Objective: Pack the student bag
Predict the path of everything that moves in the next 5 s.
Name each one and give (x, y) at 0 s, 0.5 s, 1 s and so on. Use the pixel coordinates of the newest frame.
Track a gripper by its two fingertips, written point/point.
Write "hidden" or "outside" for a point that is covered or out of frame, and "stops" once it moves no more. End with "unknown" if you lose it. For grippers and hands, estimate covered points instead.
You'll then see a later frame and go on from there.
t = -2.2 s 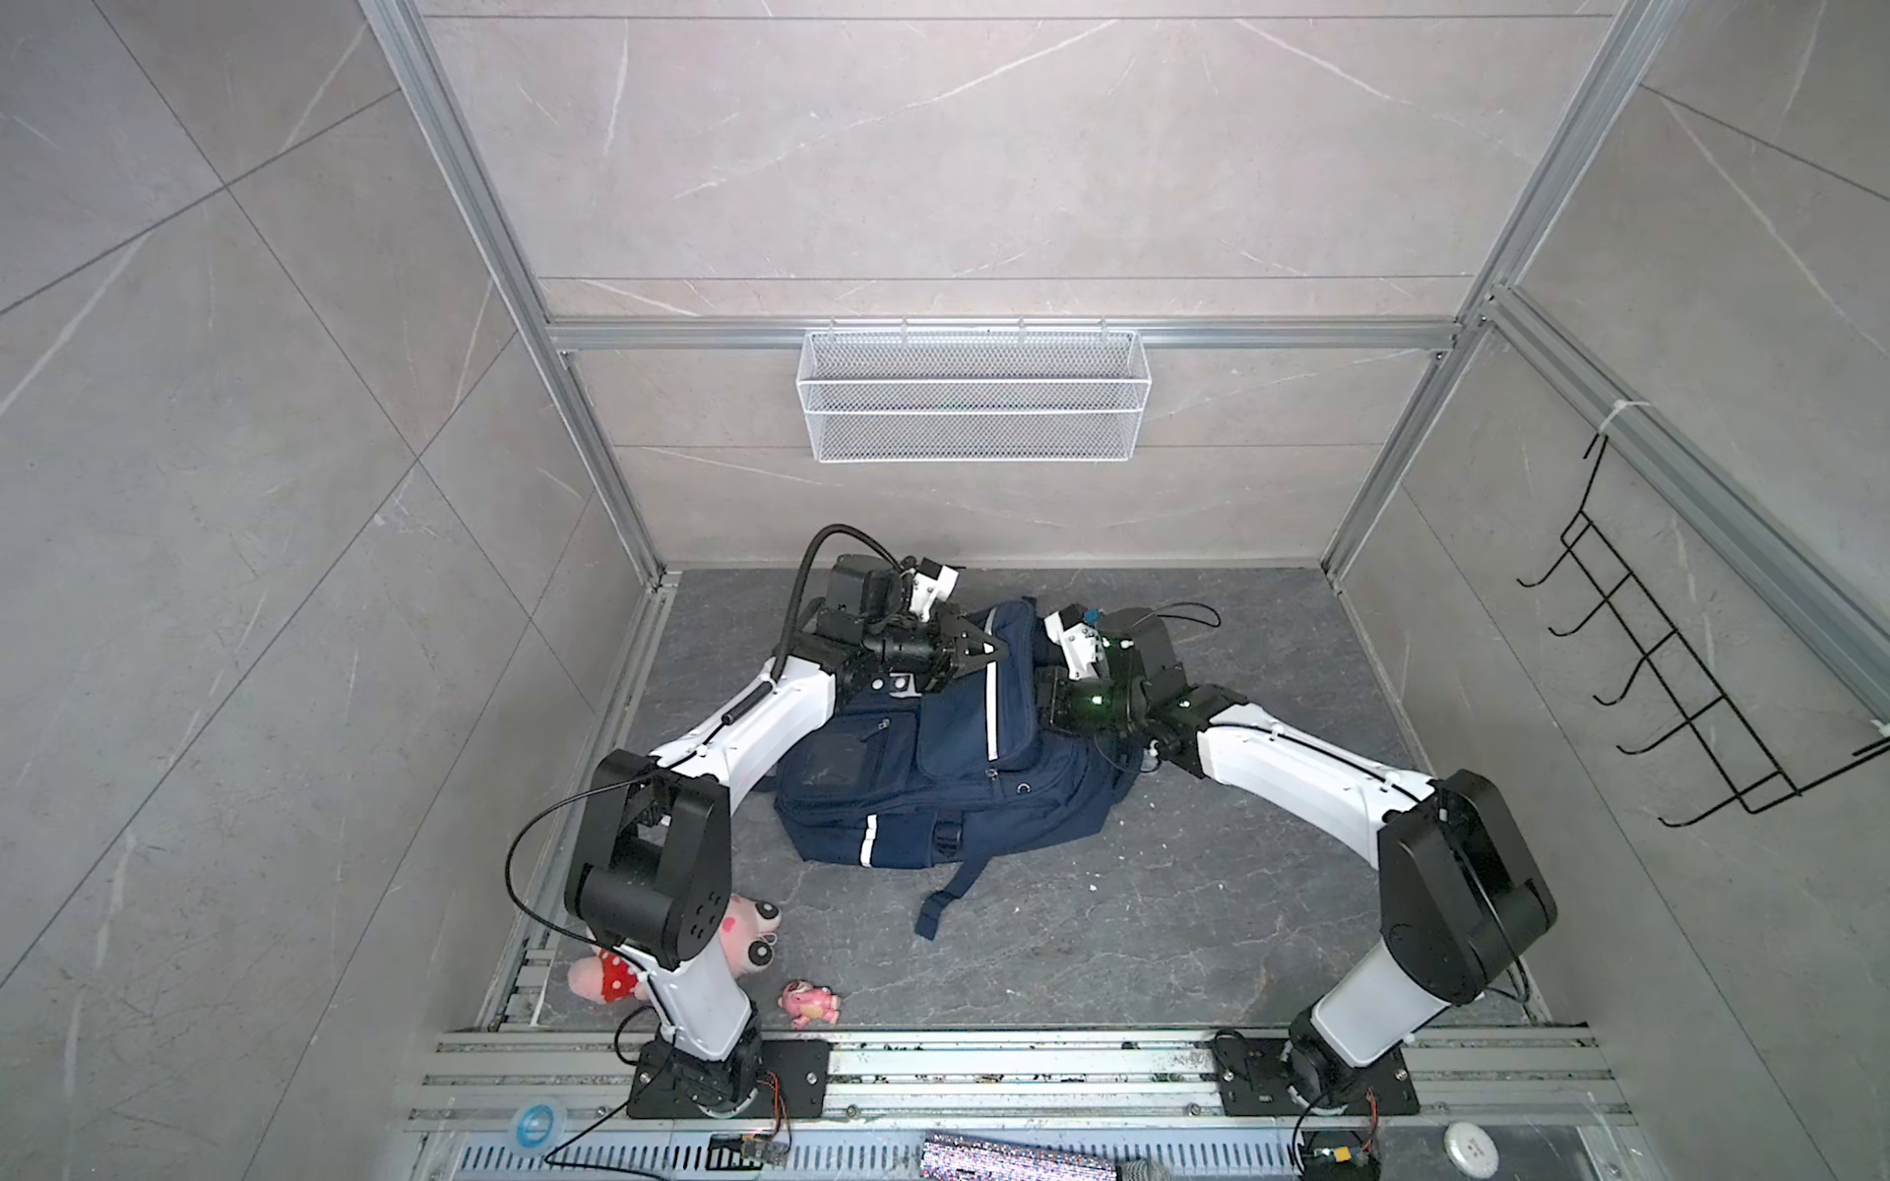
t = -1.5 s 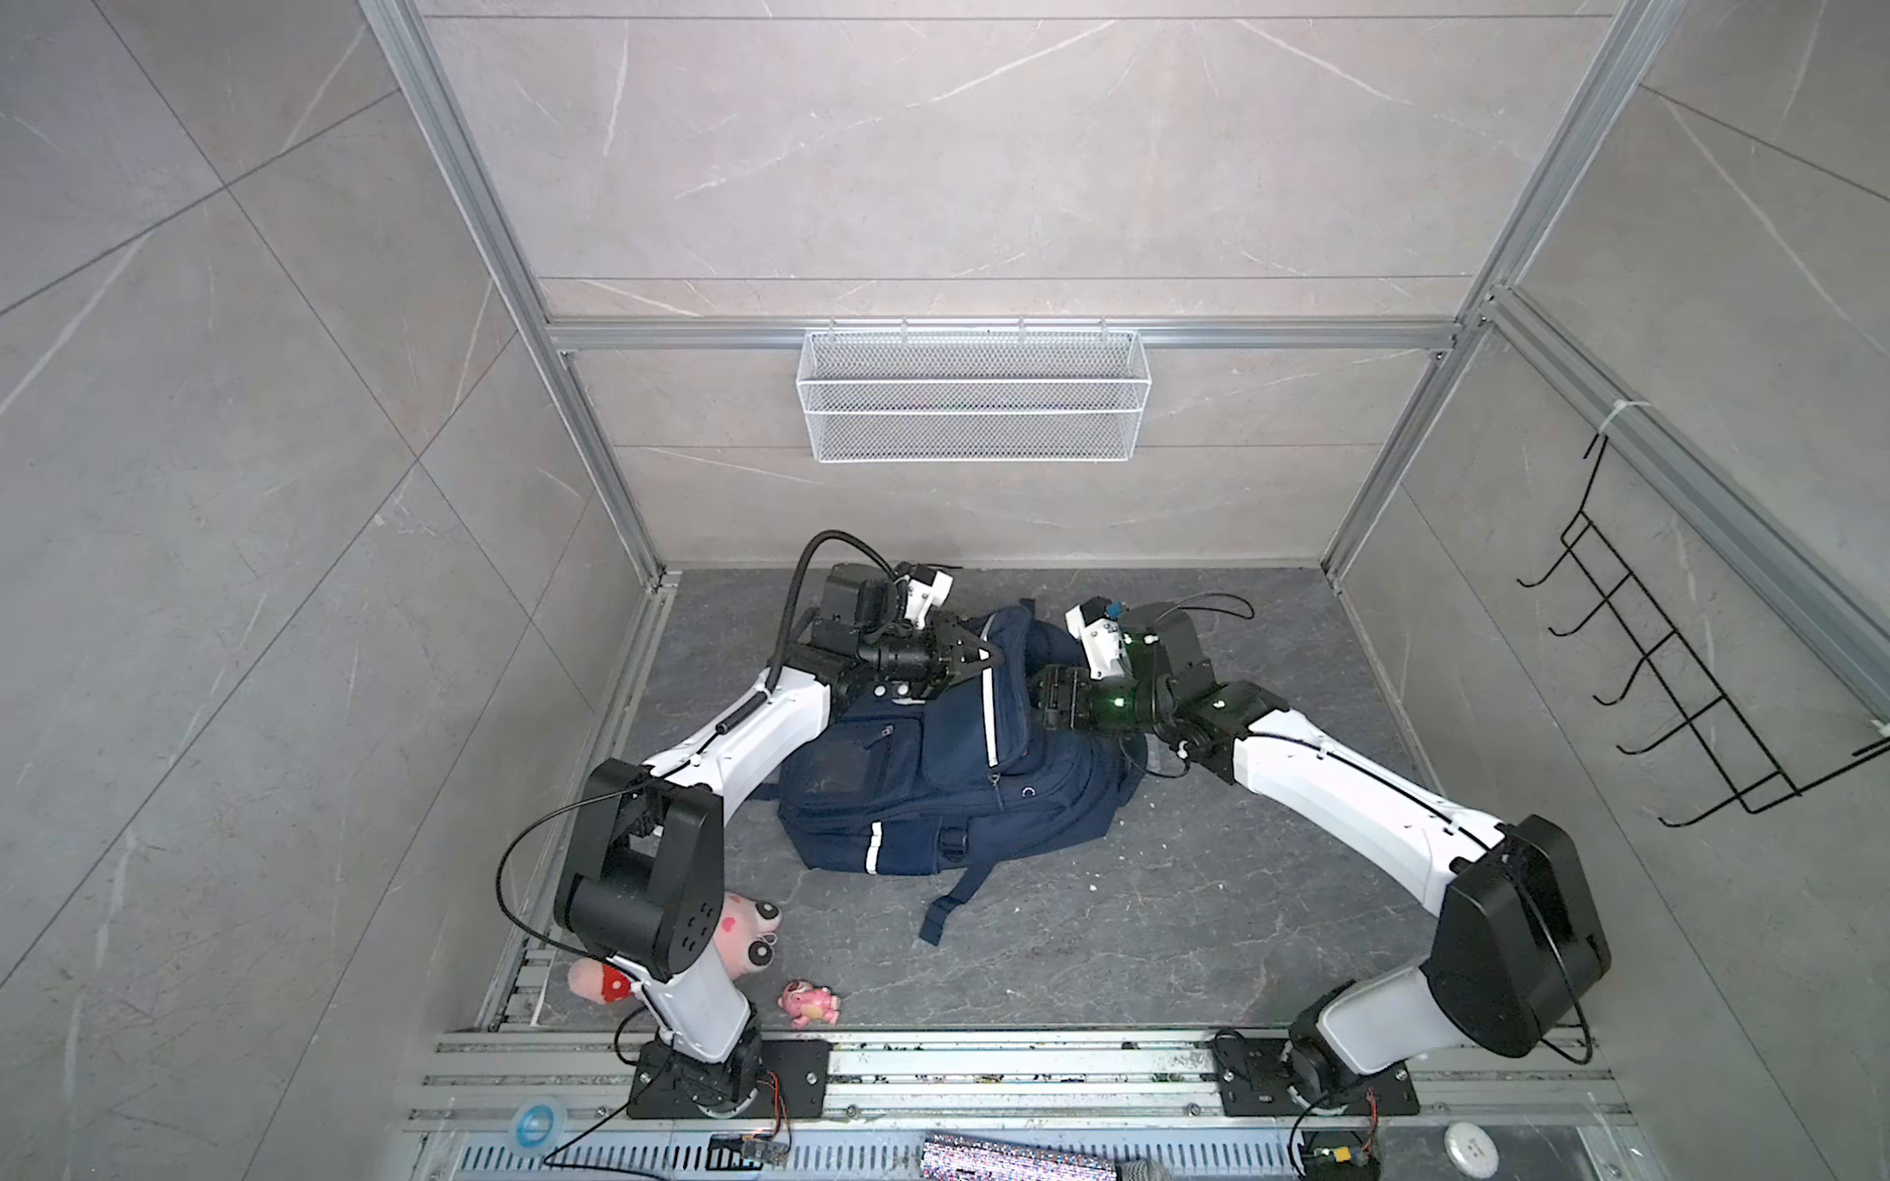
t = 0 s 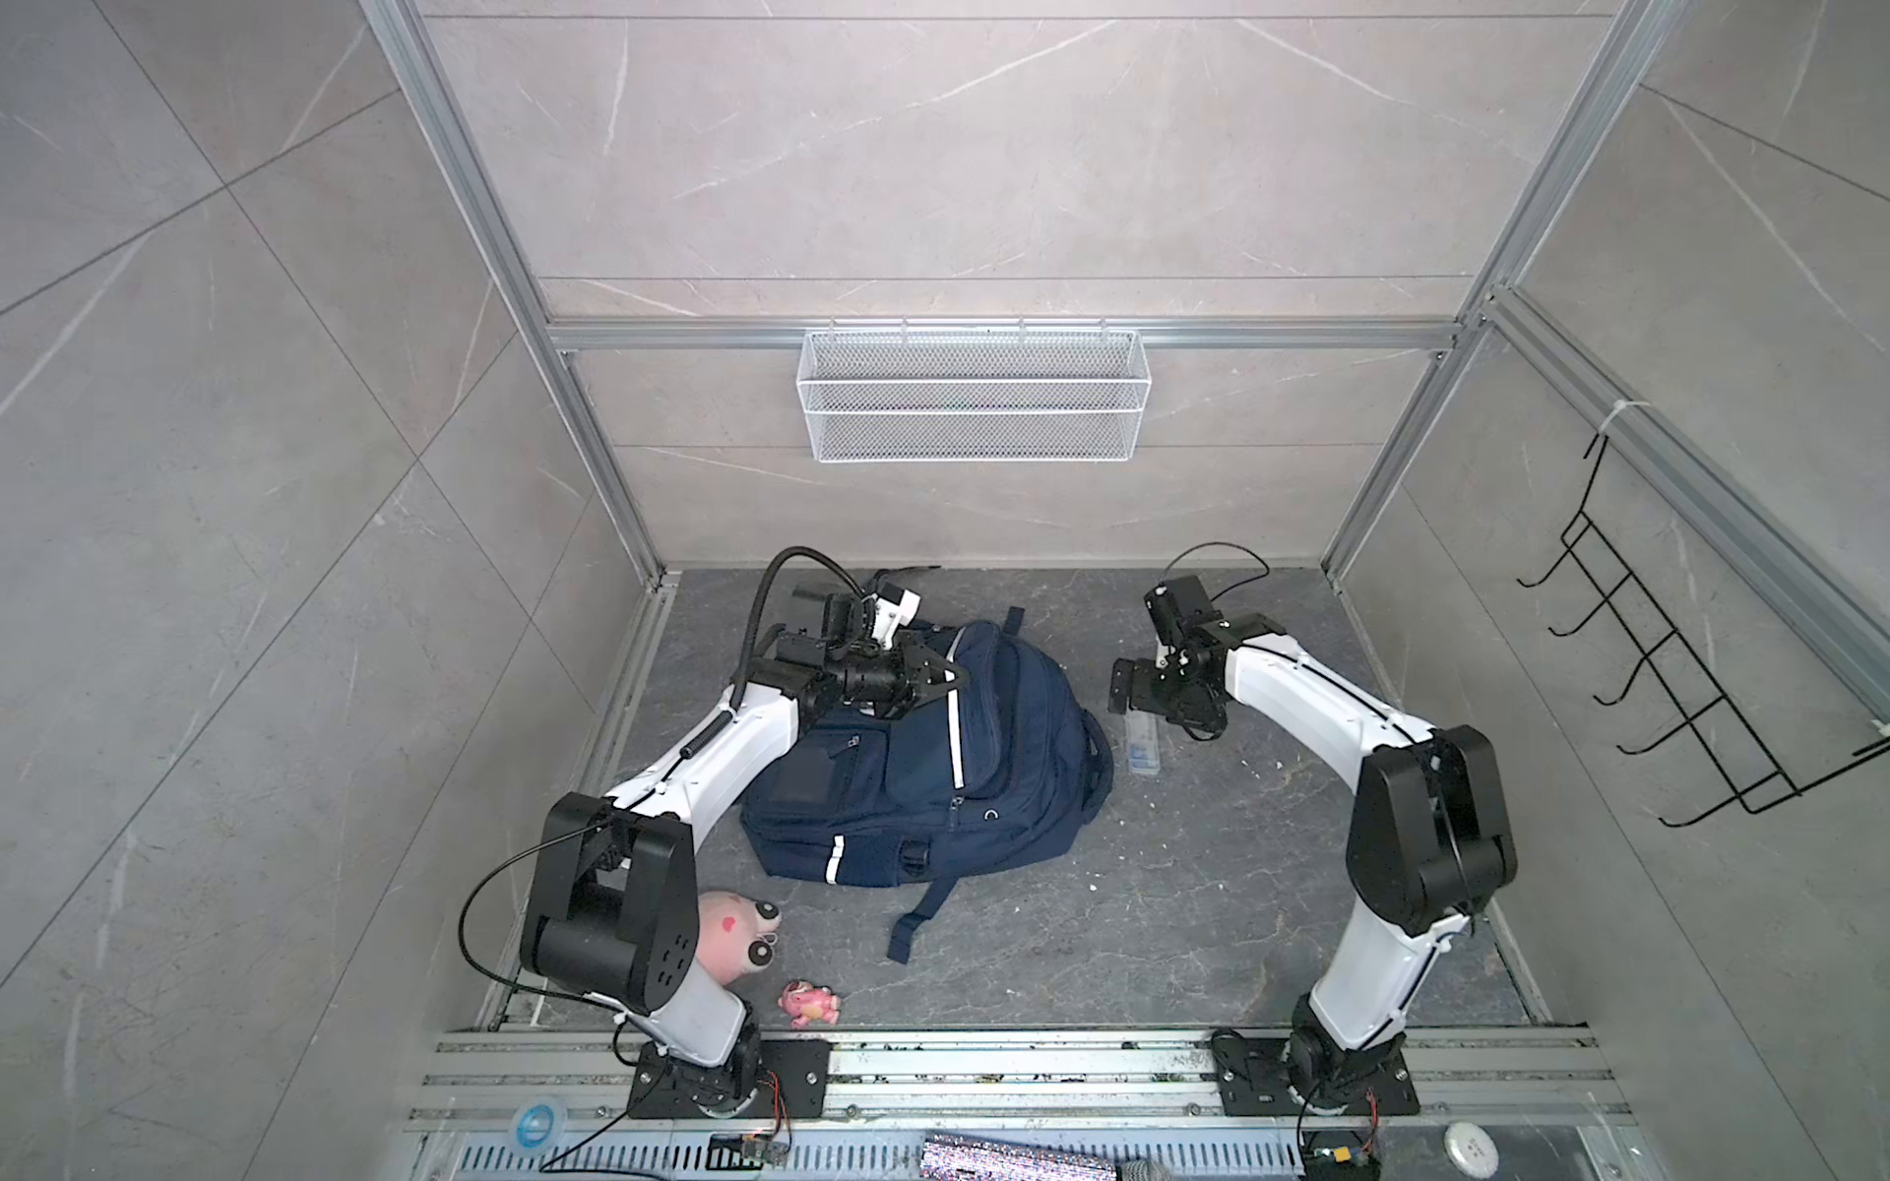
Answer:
small clear plastic case: (1143, 741) (1143, 741) (1143, 741) (1146, 741) (1146, 743) (1123, 737) (1057, 710) (1009, 698) (992, 703) hidden hidden
right gripper: (1113, 709)/(1158, 715) (1109, 723)/(1161, 729) (1116, 736)/(1162, 739) (1128, 739)/(1158, 742) (1130, 742)/(1158, 745) (1110, 738)/(1129, 730) (1045, 713)/(1056, 691) (1000, 700)/(1009, 678) (986, 701)/(992, 678) (996, 708)/(1000, 681) (1012, 721)/(1012, 689)

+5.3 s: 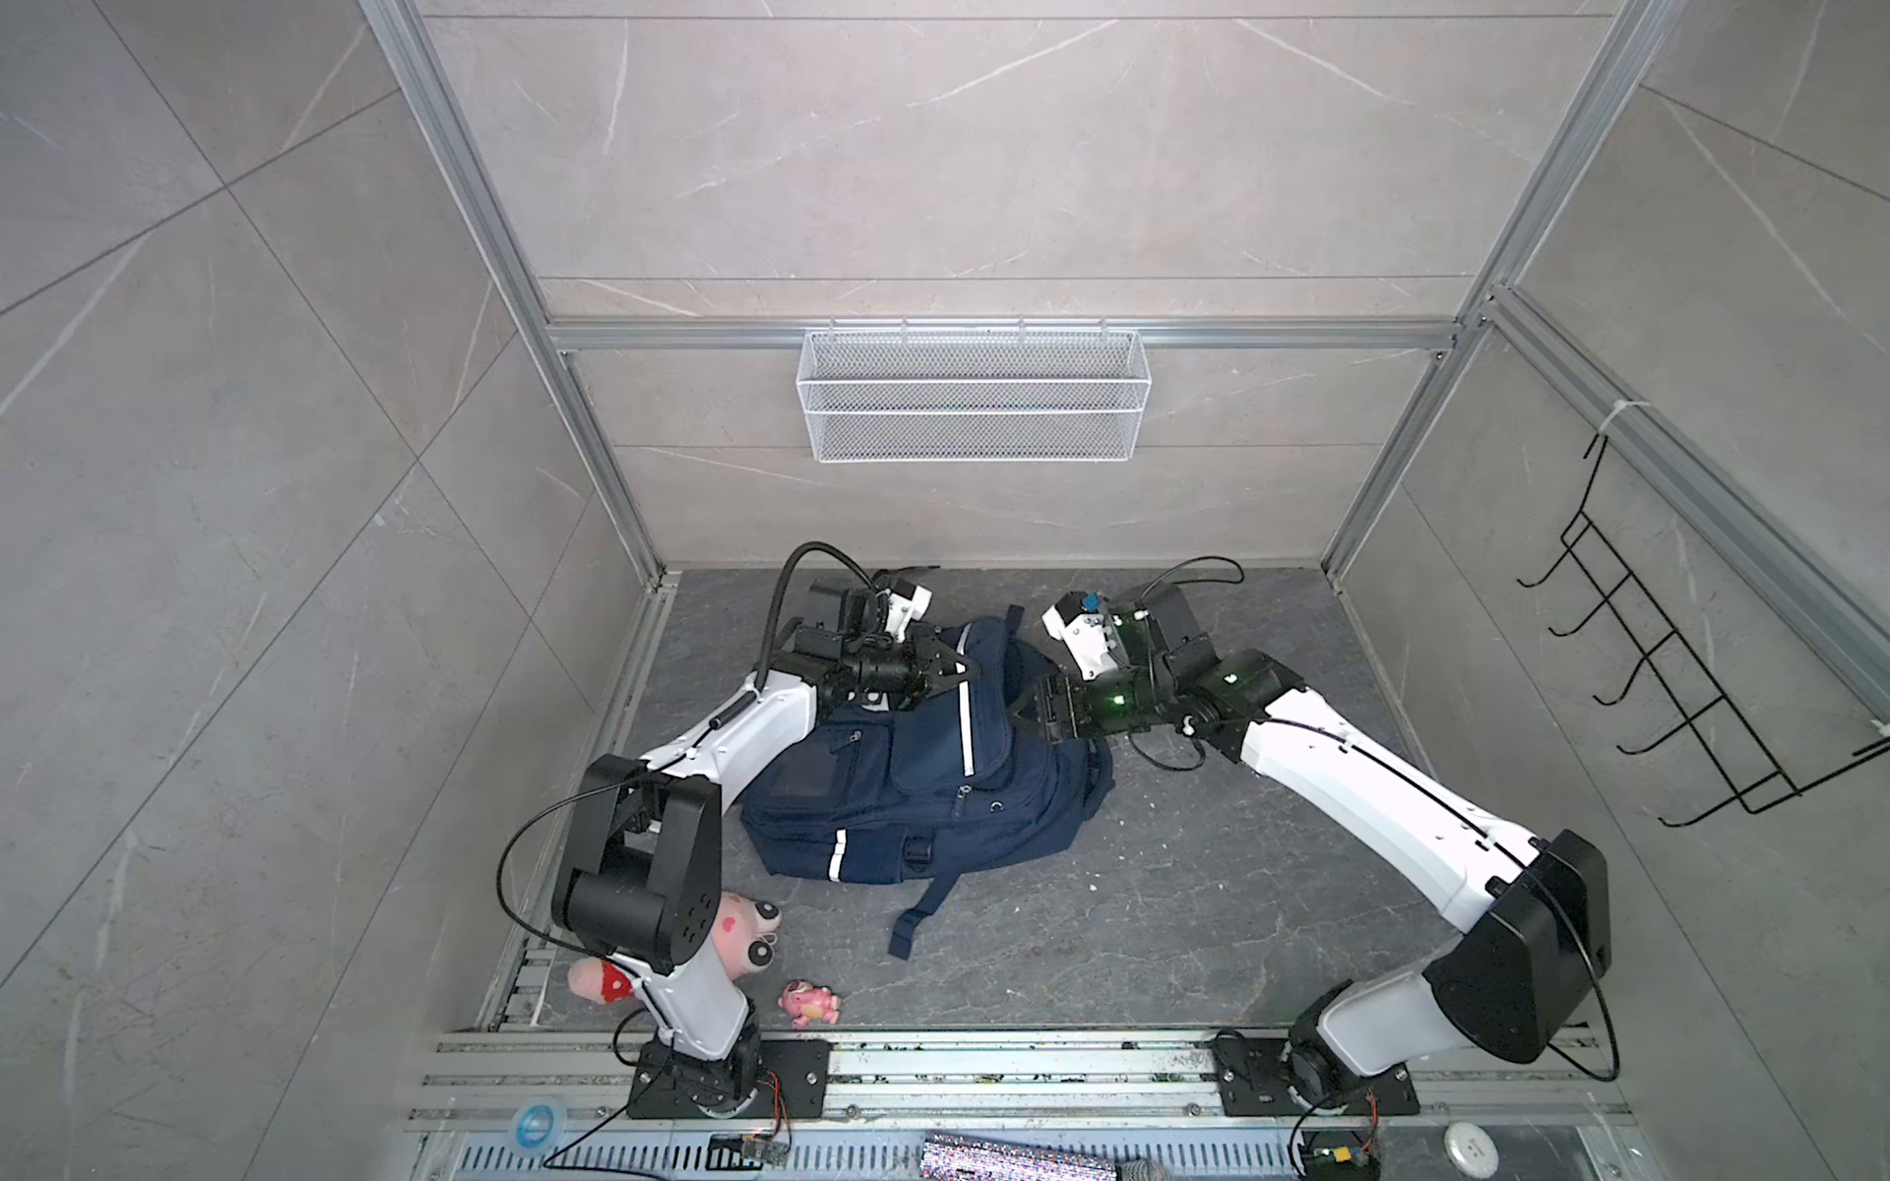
left gripper: (969, 673)/(969, 661) (974, 685)/(974, 670) (983, 691)/(981, 670) (951, 741)/(945, 717) (922, 796)/(919, 776) (936, 782)/(930, 765) stops
right gripper: (1022, 729)/(1019, 694) (1031, 735)/(1025, 700) (1043, 735)/(1036, 697) (1048, 771)/(1043, 738) (1035, 799)/(1029, 776) (1015, 821)/(1010, 803) (1008, 818)/(1003, 806) (1014, 813)/(1008, 801) (1016, 812)/(1010, 800) (1042, 810)/(1036, 798) (1051, 790)/(1045, 776)

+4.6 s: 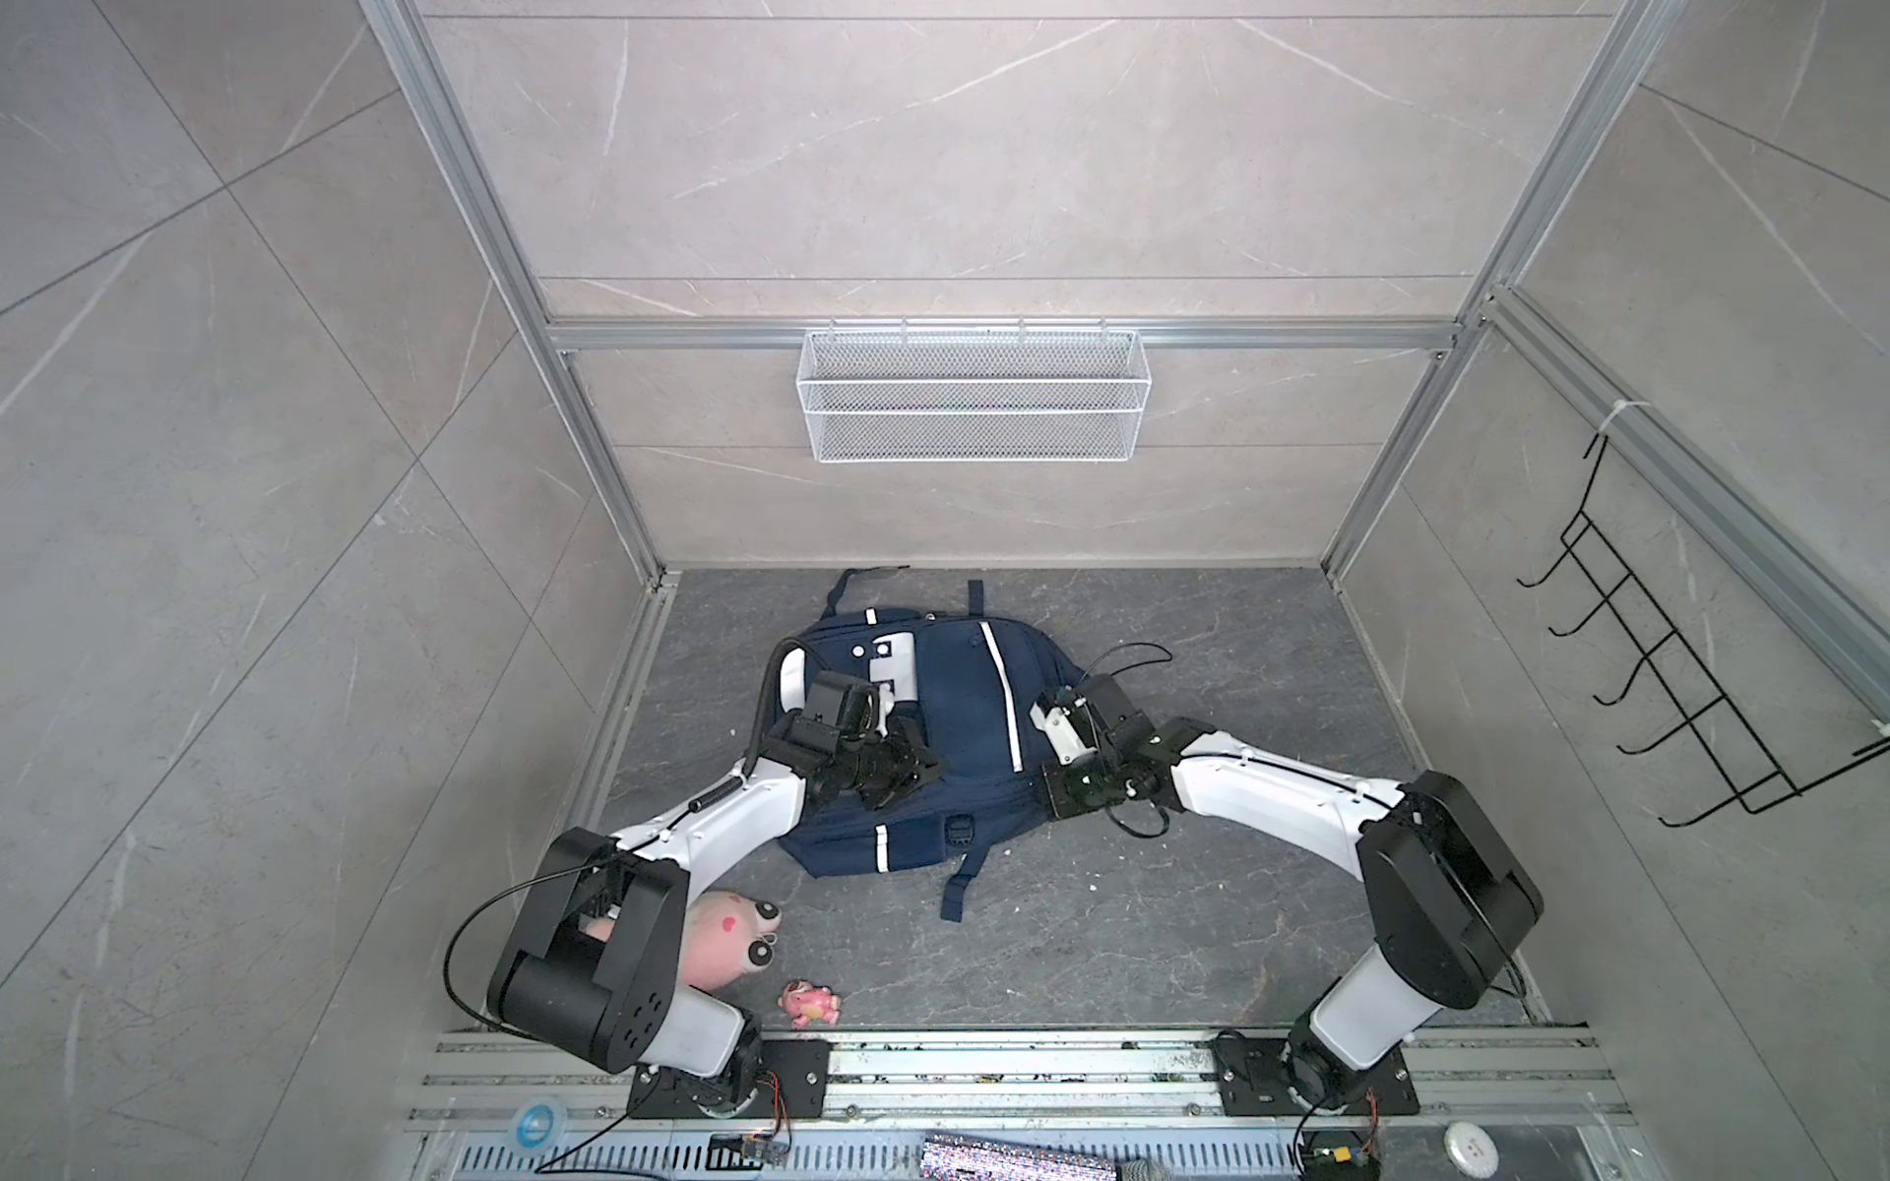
navy blue backpack: (930, 738) (930, 741) (933, 744) (933, 744) (930, 740) (925, 740) (918, 748) (936, 746) (993, 737) (1007, 744) (1008, 743)
left gripper: (939, 771)/(933, 759) (939, 771)/(933, 759) (939, 771)/(933, 759) (935, 766)/(931, 755) (926, 760)/(923, 748) (918, 751)/(915, 738) (905, 755)/(901, 737) (898, 786)/(893, 766) (900, 734)/(896, 715) (916, 766)/(910, 744) (952, 774)/(947, 758)
right gripper: (1048, 809)/(1043, 797) (1051, 785)/(1045, 771) (1084, 782)/(1078, 771) (1086, 772)/(1080, 760) (1083, 756)/(1077, 744) (1076, 769)/(1069, 757) (1050, 826)/(1042, 815) (1036, 851)/(1028, 839) (1033, 860)/(1024, 849) (1018, 852)/(1009, 840) (1018, 847)/(1009, 836)

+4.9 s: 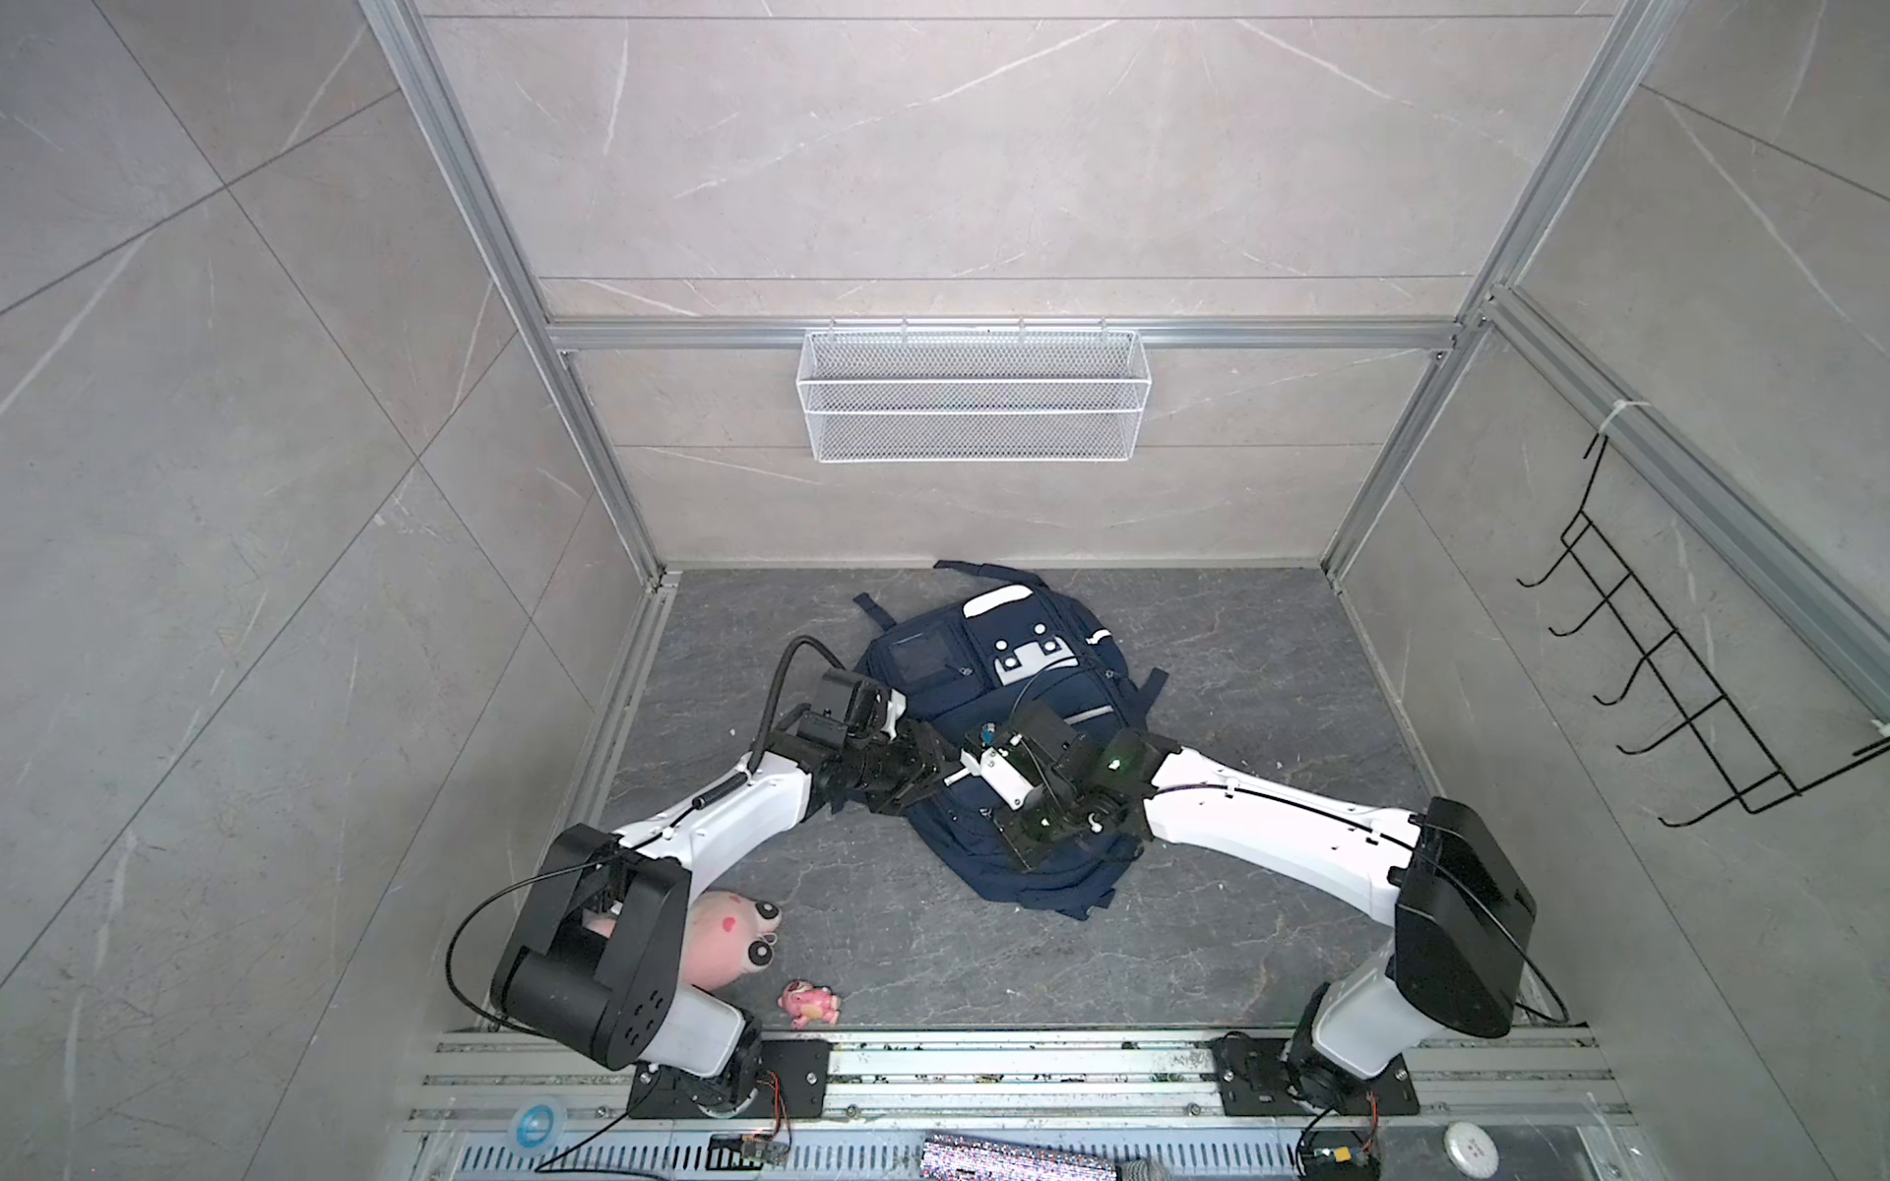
navy blue backpack: (1007, 744) (1010, 738) (1003, 731) (996, 724) (993, 718) (995, 711) stops
left gripper: (954, 774)/(948, 756) (945, 777)/(942, 765) (925, 757)/(922, 745) (905, 737)/(902, 725) (904, 727)/(901, 715) (928, 738)/(925, 724) (952, 748)/(949, 733) (951, 748)/(949, 733) (945, 745)/(942, 730) (925, 736)/(926, 716) (897, 722)/(905, 693)
right gripper: (1016, 847)/(1007, 836) (1025, 847)/(1016, 836) (1053, 826)/(1045, 812) (1081, 805)/(1074, 789) (1081, 798)/(1075, 780) (1060, 800)/(1052, 781) (1038, 803)/(1029, 782) (1053, 792)/(1045, 772) (1077, 779)/(1071, 758) (1106, 766)/(1104, 741) (1138, 754)/(1143, 720)

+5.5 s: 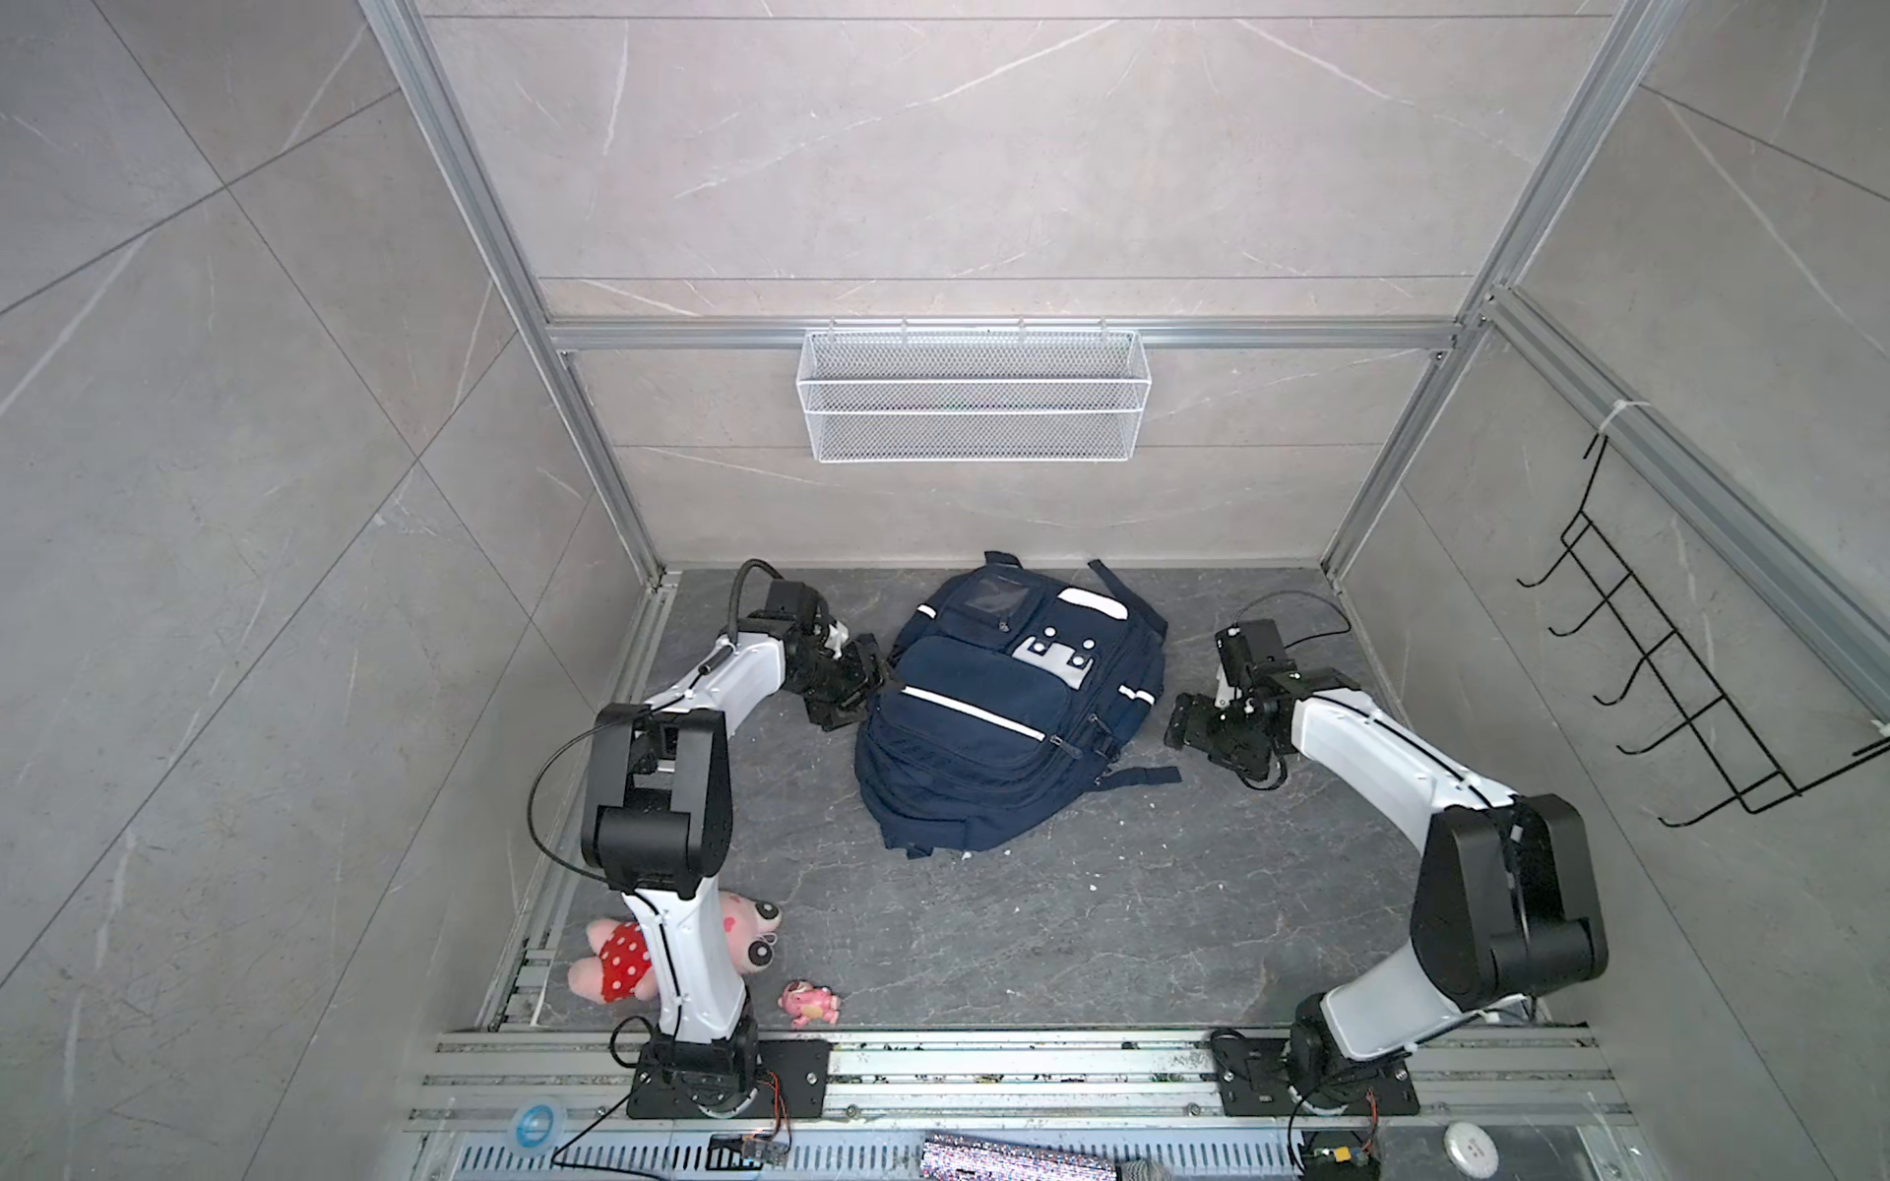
navy blue backpack: (1007, 703) (1028, 717) stops
left gripper: (868, 709)/(883, 670) (930, 756)/(933, 735) (951, 779)/(951, 756) (886, 747)/(886, 717) (812, 766)/(802, 729) (809, 774)/(806, 738) (797, 774)/(794, 738) stops
right gripper: (1170, 741)/(1181, 700) (1161, 738)/(1167, 715) (1161, 735)/(1167, 712) (1211, 723)/(1225, 679) (1251, 742)/(1270, 702) (1234, 737)/(1249, 699) (1230, 745)/(1243, 706) (1220, 747)/(1228, 706) (1211, 747)/(1217, 706) (1202, 750)/(1208, 709) (1190, 765)/(1196, 723)

